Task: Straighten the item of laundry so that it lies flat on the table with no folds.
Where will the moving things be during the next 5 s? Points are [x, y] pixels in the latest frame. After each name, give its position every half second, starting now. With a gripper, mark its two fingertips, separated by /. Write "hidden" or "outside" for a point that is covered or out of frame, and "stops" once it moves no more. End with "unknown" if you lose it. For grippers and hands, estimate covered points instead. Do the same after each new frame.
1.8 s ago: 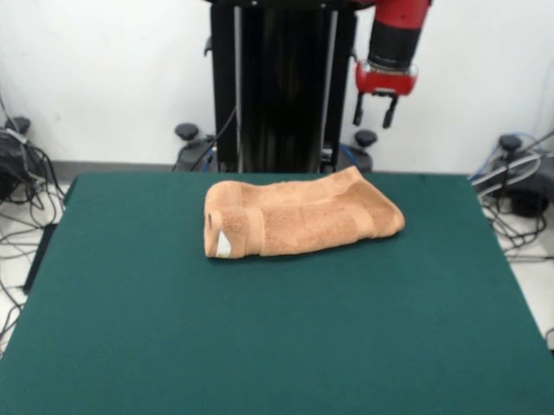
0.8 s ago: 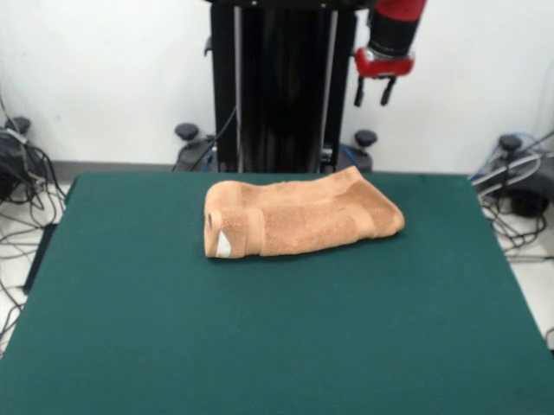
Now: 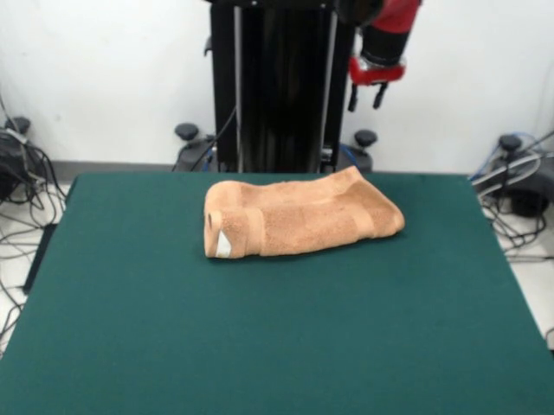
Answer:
gripper: [373, 107]/[356, 110] [367, 119]/[350, 122] [364, 127]/[347, 130] [365, 133]/[348, 136] [367, 142]/[351, 146] [367, 155]/[351, 159] [366, 160]/[349, 165] [375, 163]/[359, 169] [377, 170]/[362, 176] [377, 170]/[362, 176] [372, 170]/[357, 175]

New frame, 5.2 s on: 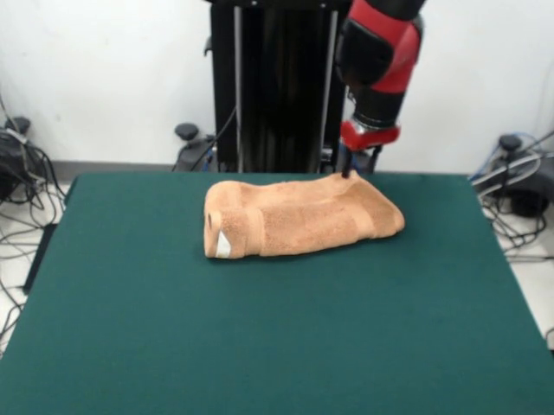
gripper: [367, 172]/[350, 176] [366, 172]/[349, 176] [364, 167]/[348, 171] [363, 168]/[347, 172] [366, 173]/[350, 178] [369, 179]/[353, 183] [370, 179]/[354, 183] [368, 180]/[351, 185] [370, 182]/[353, 186] [376, 182]/[359, 187] [390, 171]/[371, 175]

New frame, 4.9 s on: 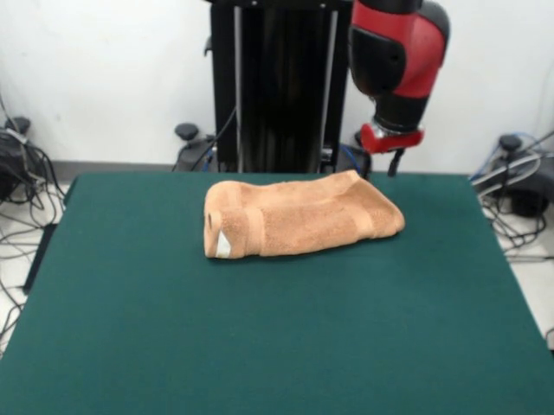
gripper: [389, 175]/[370, 179] [394, 166]/[375, 170] [387, 163]/[369, 168] [382, 161]/[365, 166] [385, 165]/[367, 170] [383, 165]/[364, 170] [378, 164]/[358, 169] [372, 162]/[355, 168] [376, 158]/[361, 166] [374, 162]/[357, 169] [377, 163]/[358, 169]

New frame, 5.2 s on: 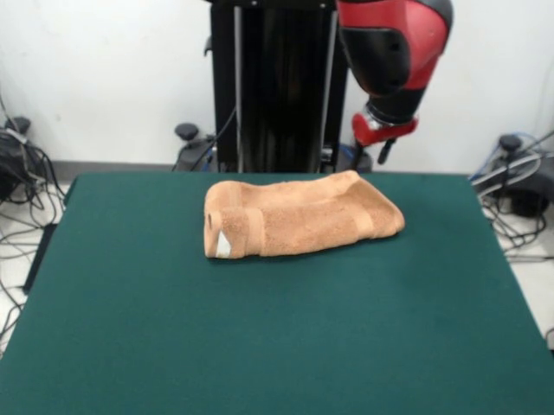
gripper: [379, 163]/[360, 169] [387, 169]/[370, 176] [391, 179]/[375, 186] [389, 182]/[372, 189] [393, 179]/[374, 184] [398, 175]/[377, 179] [398, 171]/[377, 176] [391, 173]/[370, 178] [388, 174]/[366, 179] [379, 177]/[357, 181] [382, 184]/[359, 189]

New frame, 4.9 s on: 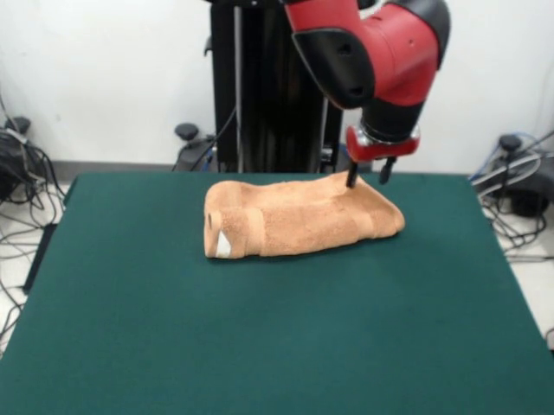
gripper: [381, 184]/[359, 188] [385, 205]/[363, 210] [384, 204]/[363, 209] [385, 204]/[364, 210] [392, 206]/[370, 212] [393, 205]/[371, 210] [392, 191]/[371, 196] [395, 183]/[375, 189] [389, 184]/[370, 191] [382, 186]/[364, 194] [379, 183]/[362, 191]

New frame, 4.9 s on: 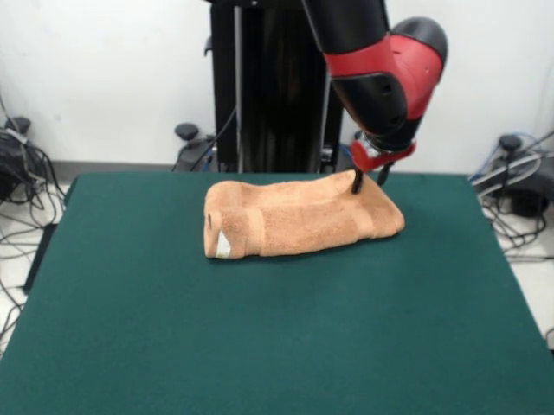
gripper: [378, 184]/[361, 192] [379, 182]/[362, 190] [376, 183]/[359, 191] [376, 183]/[359, 191] [375, 182]/[359, 190] [375, 181]/[358, 190] [375, 181]/[358, 190] [368, 185]/[365, 187] [367, 187]/[367, 187] [363, 186]/[363, 186] [361, 189]/[361, 189]

